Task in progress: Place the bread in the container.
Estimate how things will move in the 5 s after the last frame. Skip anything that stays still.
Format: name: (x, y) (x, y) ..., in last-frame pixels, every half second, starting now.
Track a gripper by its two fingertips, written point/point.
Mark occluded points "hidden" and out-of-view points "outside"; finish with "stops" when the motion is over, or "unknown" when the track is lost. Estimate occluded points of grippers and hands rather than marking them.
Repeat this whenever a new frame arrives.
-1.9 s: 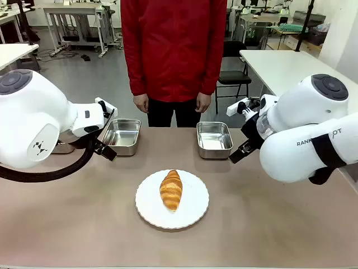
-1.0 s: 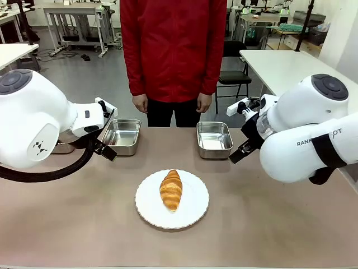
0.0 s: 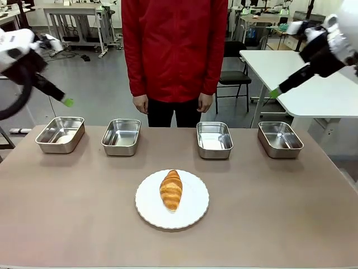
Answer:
robot's left gripper: (70, 105)/(59, 96) (50, 106)/(44, 96) (39, 99)/(33, 90) (0, 84)/outside outside outside outside outside outside stops
robot's right gripper: (285, 89)/(270, 97) (294, 92)/(282, 100) (311, 82)/(299, 91) outside/(357, 81) outside outside outside outside stops

